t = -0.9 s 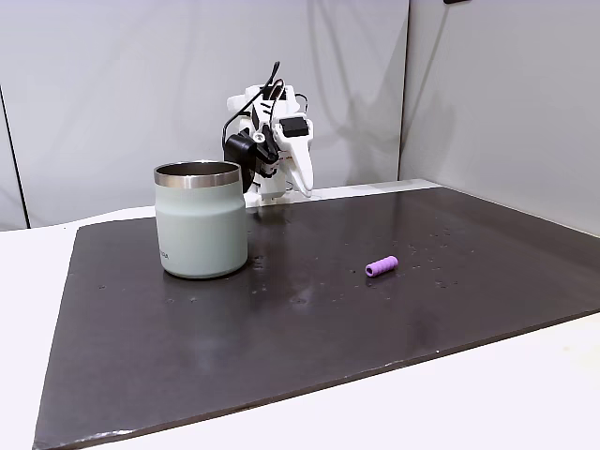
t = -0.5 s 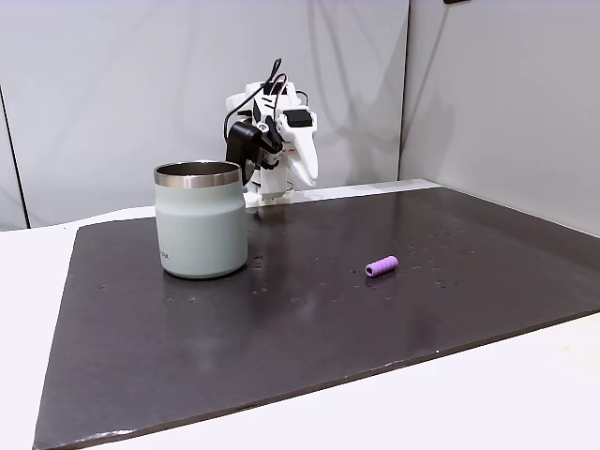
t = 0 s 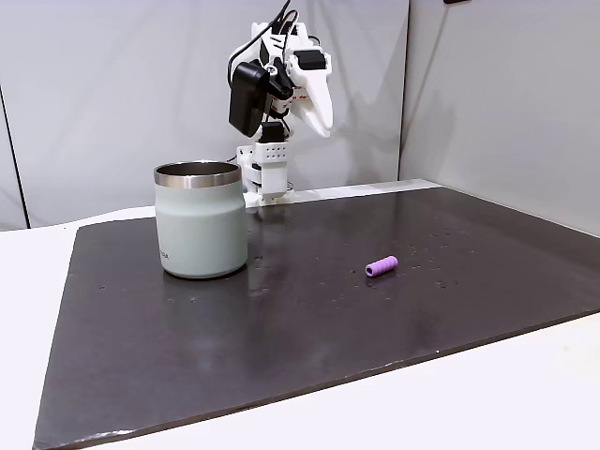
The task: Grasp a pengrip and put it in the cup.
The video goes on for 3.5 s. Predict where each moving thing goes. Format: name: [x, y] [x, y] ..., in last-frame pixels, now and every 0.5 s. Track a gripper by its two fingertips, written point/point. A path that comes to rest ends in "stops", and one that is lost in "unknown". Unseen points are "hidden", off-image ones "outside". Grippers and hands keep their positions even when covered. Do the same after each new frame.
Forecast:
purple pen grip: [382, 266] [382, 266] [382, 266] [382, 266] [378, 265] [362, 207] [303, 158] [214, 114]
white robot gripper: [330, 127]/[326, 136] [359, 162]/[349, 168] [383, 200]/[368, 203] [391, 253]/[376, 246] [388, 271]/[381, 264] [370, 211]/[365, 207] [308, 160]/[306, 159] [216, 115]/[218, 115]

